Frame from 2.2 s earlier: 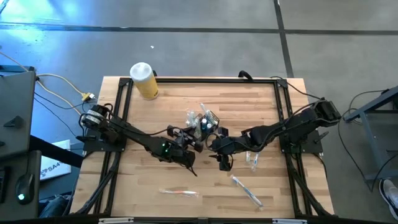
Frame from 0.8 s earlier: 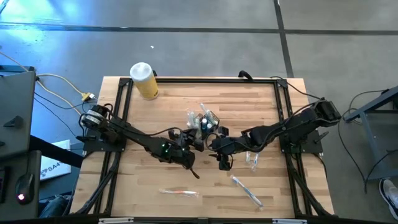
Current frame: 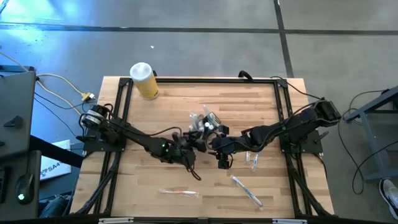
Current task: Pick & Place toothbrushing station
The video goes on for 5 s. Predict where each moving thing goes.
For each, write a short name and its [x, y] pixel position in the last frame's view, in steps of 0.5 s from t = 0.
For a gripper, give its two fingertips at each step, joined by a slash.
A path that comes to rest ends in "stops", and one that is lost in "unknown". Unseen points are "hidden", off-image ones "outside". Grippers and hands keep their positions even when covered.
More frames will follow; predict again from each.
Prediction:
robot's left gripper: [202, 132]/[200, 131] [198, 131]/[196, 130] [195, 126]/[193, 125] [192, 124]/[189, 123] [191, 134]/[189, 133] [187, 131]/[185, 130] [187, 129]/[185, 128] [193, 146]/[191, 145] [197, 133]/[196, 134] [177, 134]/[176, 137] [170, 132]/[170, 135]
robot's right gripper: [208, 153]/[209, 145] [208, 153]/[209, 145] [208, 153]/[209, 145] [209, 153]/[209, 145] [209, 153]/[209, 145] [209, 153]/[209, 145] [209, 153]/[209, 145] [209, 153]/[209, 145] [210, 155]/[210, 148] [217, 156]/[218, 149] [242, 145]/[246, 140]

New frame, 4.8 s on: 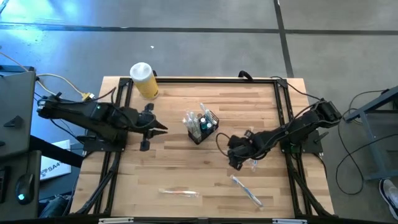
robot's left gripper: [169, 129]/[168, 132] [172, 135]/[172, 138] [172, 136]/[171, 138] [171, 136]/[171, 138] [172, 135]/[171, 138] [172, 136]/[172, 138] [178, 138]/[178, 140] [181, 130]/[181, 132] [182, 127]/[182, 129] stops
robot's right gripper: [233, 153]/[237, 147] [245, 152]/[249, 147] [256, 149]/[262, 146] [260, 151]/[266, 147] [269, 154]/[269, 147] [262, 145]/[259, 139] [256, 153]/[250, 148] [252, 158]/[248, 152] [257, 157]/[252, 151] [264, 159]/[259, 154] [257, 162]/[253, 156]

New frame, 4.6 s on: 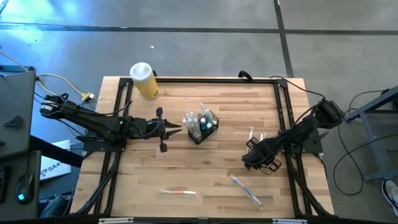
wrapped blue toothbrush: [259, 151] [254, 154] [249, 156] [244, 153] [238, 139] [234, 120] [226, 111] [220, 112] [213, 112] [210, 113] [210, 113]
robot's right gripper: [263, 159]/[258, 154] [254, 163]/[251, 157] [246, 159]/[246, 158] [237, 156]/[237, 156] [228, 146]/[228, 145] [225, 121]/[225, 121] [219, 107]/[219, 106] [212, 106]/[213, 105] [209, 109]/[209, 108] [209, 111]/[209, 110] [209, 112]/[210, 106]

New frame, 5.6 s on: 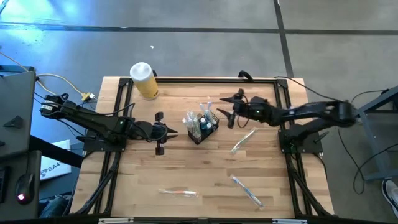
wrapped green toothbrush: [244, 141] [244, 141] [244, 141] [244, 141] [241, 140] [237, 141] [236, 140] [233, 130] [227, 121] [215, 118] [211, 117]
robot's right gripper: [215, 109]/[218, 100] [235, 126]/[236, 116] [239, 138]/[238, 129] [240, 149]/[238, 141] [237, 149]/[236, 141] [231, 147]/[231, 146] [226, 143]/[226, 142] [226, 132]/[226, 132] [225, 119]/[225, 118] [212, 116]/[212, 115] [208, 114]/[208, 114]

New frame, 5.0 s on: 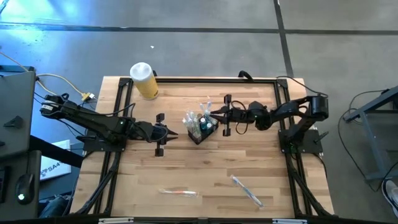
robot's right gripper: [208, 114]/[208, 114] [205, 119]/[205, 118] [205, 120]/[205, 119] [203, 122]/[203, 121] [203, 122]/[203, 122] [202, 120]/[202, 118] [202, 120]/[202, 119] [202, 119]/[202, 118] [202, 118]/[202, 118] [203, 118]/[203, 118] [207, 117]/[207, 117]

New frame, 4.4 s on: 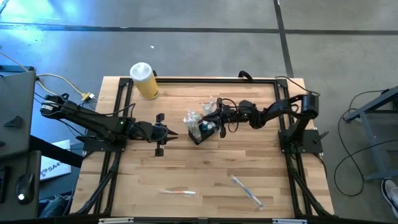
wrapped green toothbrush: [205, 119] [207, 119] [210, 118] [212, 119] [214, 121] stops
robot's right gripper: [202, 119]/[202, 119] [206, 117]/[206, 117] [209, 116]/[209, 116] [215, 115]/[216, 115] [218, 120]/[218, 120] [217, 125]/[217, 124] [223, 132]/[225, 124] [239, 178]/[238, 173] [241, 189]/[244, 187] [238, 188]/[241, 185] [241, 179]/[244, 176]

